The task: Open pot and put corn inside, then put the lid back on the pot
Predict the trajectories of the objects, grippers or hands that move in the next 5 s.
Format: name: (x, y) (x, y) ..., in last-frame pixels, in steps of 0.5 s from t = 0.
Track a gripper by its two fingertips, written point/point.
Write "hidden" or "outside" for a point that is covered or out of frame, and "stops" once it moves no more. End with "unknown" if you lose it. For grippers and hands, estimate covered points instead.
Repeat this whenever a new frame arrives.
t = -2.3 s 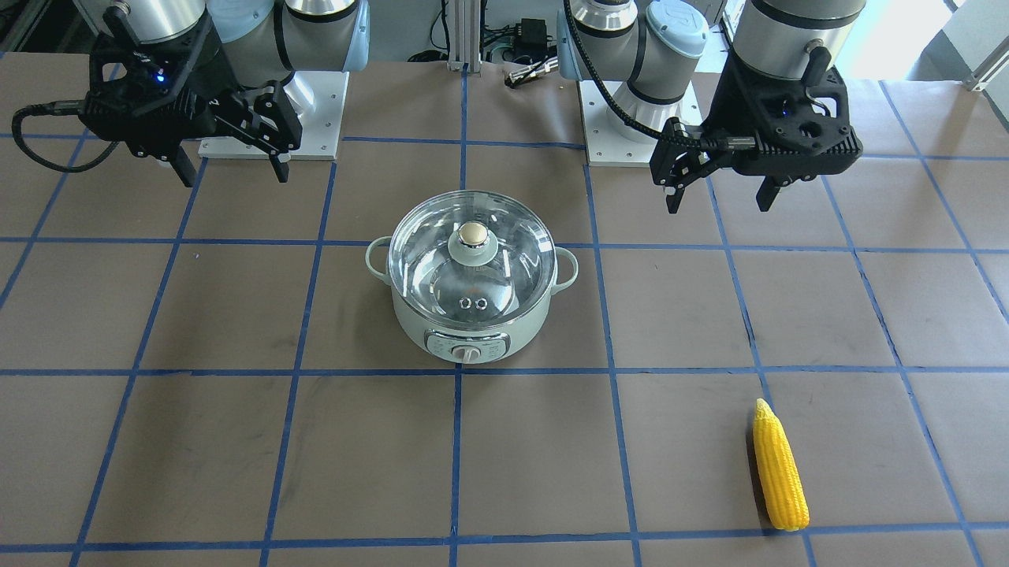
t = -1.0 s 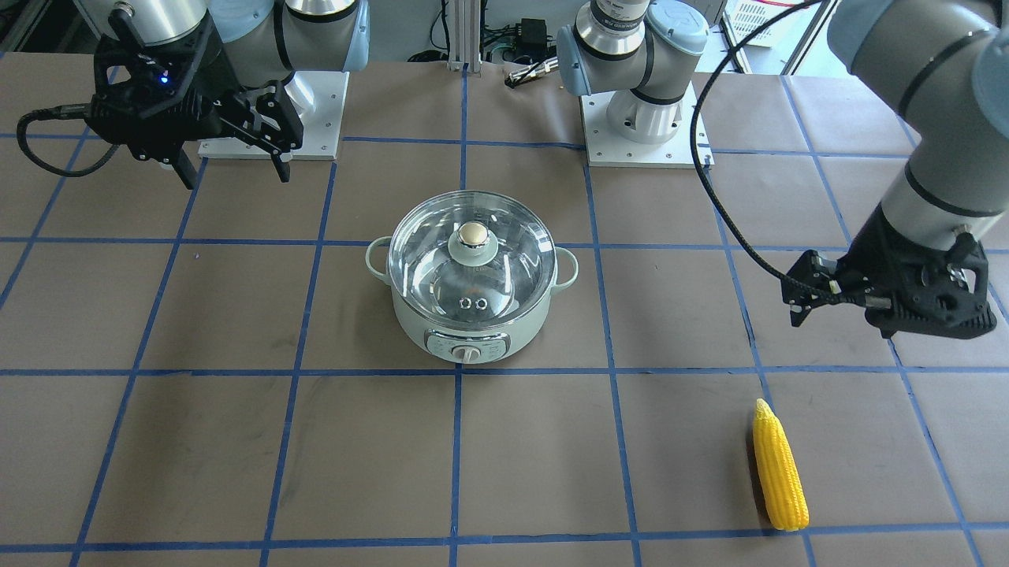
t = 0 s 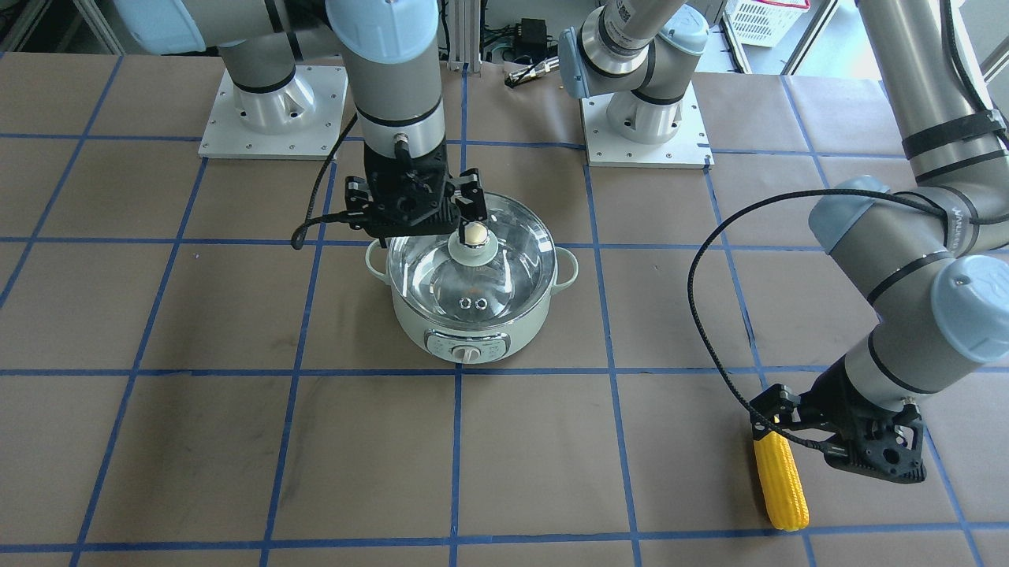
glass pot lid with knob: (471, 255) (471, 255) (471, 255) (471, 255) (471, 255) (441, 245) (406, 234) (371, 222) (266, 198) (259, 187) (260, 183)
yellow corn cob: (779, 466) (779, 466) (779, 466) (778, 465) (776, 463) (771, 430) (766, 393) (762, 355) (650, 299) (530, 249) (508, 249)
robot's left gripper: (823, 449)/(757, 434) (809, 470)/(746, 455) (813, 476)/(750, 462) (814, 491)/(750, 476) (801, 495)/(754, 482) (791, 491)/(769, 485) (817, 450)/(793, 446) (778, 385)/(753, 384) (668, 328)/(643, 328) (539, 273)/(515, 270) (490, 249)/(468, 244)
robot's right gripper: (455, 241)/(382, 245) (492, 257)/(427, 259) (493, 255)/(430, 252) (505, 248)/(443, 245) (497, 250)/(448, 249) (488, 252)/(456, 251) (471, 237)/(436, 236) (392, 203)/(351, 201) (286, 177)/(242, 172) (275, 167)/(232, 162) (278, 160)/(235, 155)

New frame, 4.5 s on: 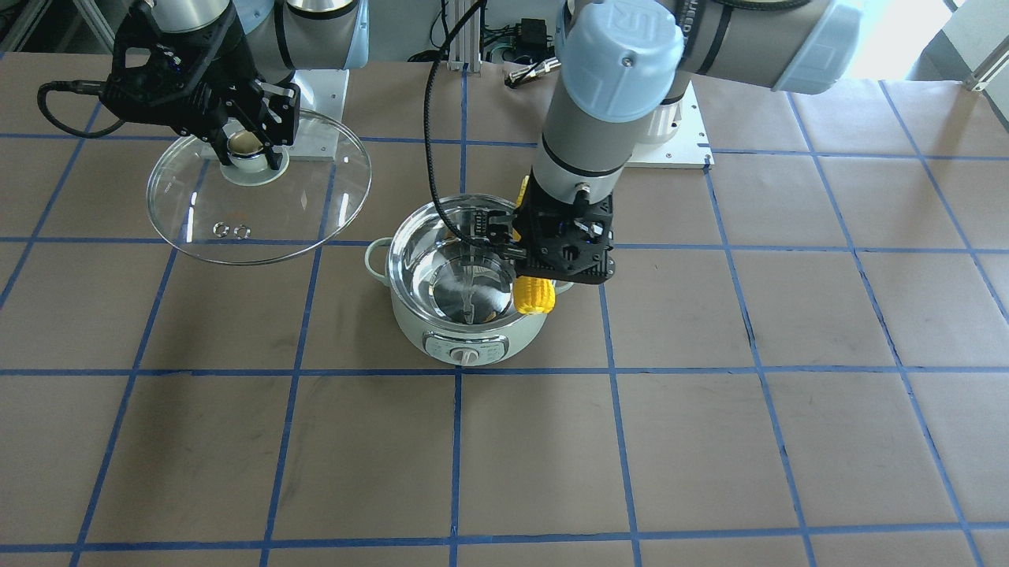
glass pot lid with knob: (259, 187) (260, 184) (261, 180) (262, 176) (263, 176) (283, 185) (331, 206) (379, 228) (426, 245) (462, 257) (467, 258)
yellow corn cob: (531, 249) (509, 249) (487, 249) (467, 250) (473, 266) (476, 276) stops
robot's left gripper: (544, 275)/(520, 272) (491, 248)/(469, 244) (479, 263)/(458, 257) (480, 266)/(460, 260) (495, 268)/(451, 255) (517, 261)/(457, 244) (627, 281)/(554, 275) (730, 295)/(653, 296) (752, 288)/(673, 291) (724, 270)/(648, 270) (719, 254)/(644, 253)
robot's right gripper: (275, 167)/(232, 163) (278, 160)/(235, 155) (279, 159)/(236, 155) (280, 159)/(237, 155) (280, 159)/(237, 155) (281, 160)/(238, 156) (291, 169)/(248, 165) (394, 210)/(355, 208) (466, 245)/(431, 243) (479, 245)/(445, 243) (484, 245)/(450, 243)

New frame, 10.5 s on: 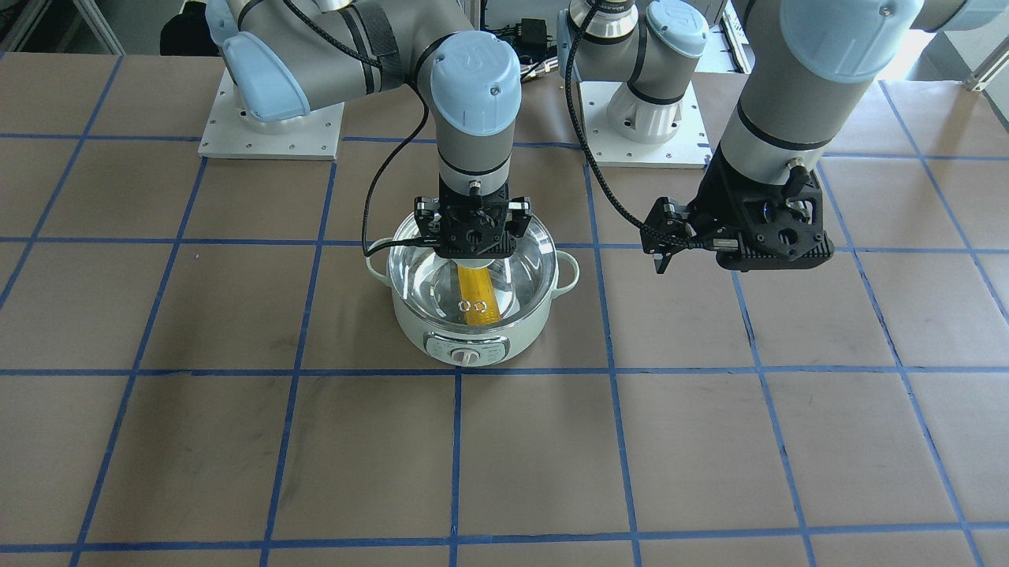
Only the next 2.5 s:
robot's left gripper: (736, 267)/(660, 269) (736, 266)/(661, 268) (735, 257)/(658, 258) (716, 251)/(641, 249) (714, 256)/(639, 253) (713, 258)/(638, 256)
robot's right gripper: (495, 251)/(448, 251) (496, 242)/(430, 240) (427, 202)/(352, 200) (293, 180)/(211, 176) (270, 175)/(186, 170) (272, 173)/(189, 169)

